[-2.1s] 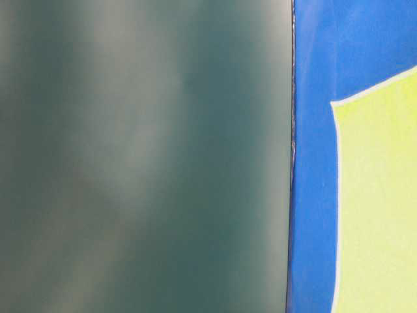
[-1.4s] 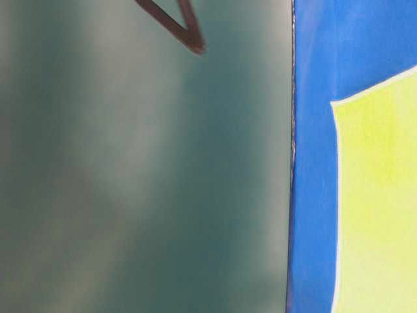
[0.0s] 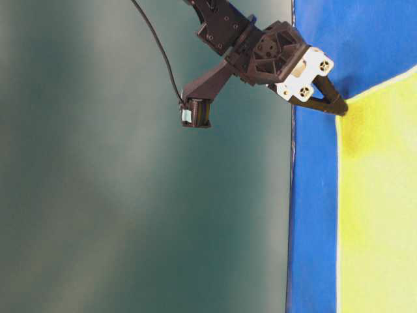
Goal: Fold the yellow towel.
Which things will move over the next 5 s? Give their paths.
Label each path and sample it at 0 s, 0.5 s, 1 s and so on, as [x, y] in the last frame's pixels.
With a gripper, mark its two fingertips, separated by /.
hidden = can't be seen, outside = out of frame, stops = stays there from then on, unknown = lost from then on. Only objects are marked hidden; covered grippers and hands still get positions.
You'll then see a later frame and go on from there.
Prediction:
yellow towel: [379, 198] [371, 194] [362, 196] [386, 181] [405, 163] [406, 163] [406, 163] [406, 163] [407, 171] [407, 186] [393, 186]
right gripper: [344, 114]/[346, 111] [322, 112]/[324, 109] [305, 113]/[307, 110] [352, 88]/[353, 85] [416, 50]/[416, 46] [416, 52]/[416, 48] [375, 57]/[404, 38] [384, 75]/[398, 64] [396, 86]/[400, 80] [404, 85]/[408, 80] [375, 77]/[378, 73]

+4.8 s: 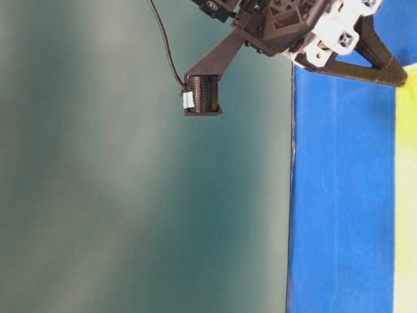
yellow towel: [406, 190] [375, 179] [355, 175] [344, 161] [339, 141] [337, 101] hidden hidden [371, 77] [371, 89] [373, 100]
right gripper: [403, 84]/[405, 80] [335, 67]/[338, 63] [291, 62]/[293, 58] [255, 84]/[258, 80] [226, 122]/[228, 118] [210, 130]/[212, 127] outside outside [275, 126]/[278, 122] [274, 132]/[278, 128] [261, 128]/[265, 124]
left gripper: outside outside outside outside outside [271, 67]/[281, 76] outside outside [416, 116]/[416, 123] [414, 124]/[416, 135] [375, 142]/[404, 157]

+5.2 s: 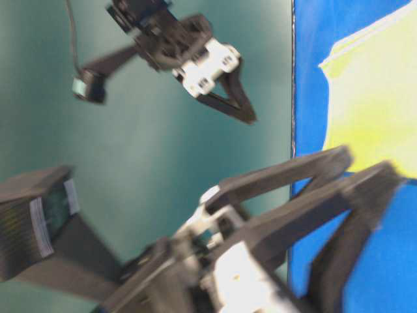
yellow towel: [374, 104] [374, 104] [374, 104] [374, 104] [374, 104] [373, 104] [373, 104] [369, 100] [363, 101] [378, 96] [392, 92]
right gripper: [251, 123]/[255, 119] [179, 37]/[184, 33] outside outside [287, 58]/[291, 54] [307, 62]/[310, 58] [331, 67]/[334, 63] [322, 65]/[325, 62] [308, 62]/[311, 58] [338, 34]/[342, 30] [380, 10]/[383, 6]
left gripper: [347, 153]/[394, 170] [214, 206]/[226, 231] [194, 274]/[202, 299] [233, 227]/[239, 242] [272, 178]/[277, 184] [300, 163]/[304, 167] [325, 157]/[328, 161] [317, 165]/[320, 168] [307, 168]/[311, 171] [349, 175]/[354, 180] [394, 182]/[399, 188]

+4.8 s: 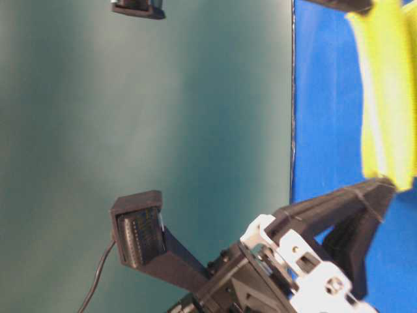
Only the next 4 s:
right gripper: [367, 11]/[371, 7] [403, 8]/[404, 4] outside outside outside outside outside outside outside
left gripper: [386, 181]/[392, 186] [408, 184]/[410, 190] [416, 189]/[416, 206] [340, 202]/[345, 229] [212, 220]/[226, 253] outside outside outside outside

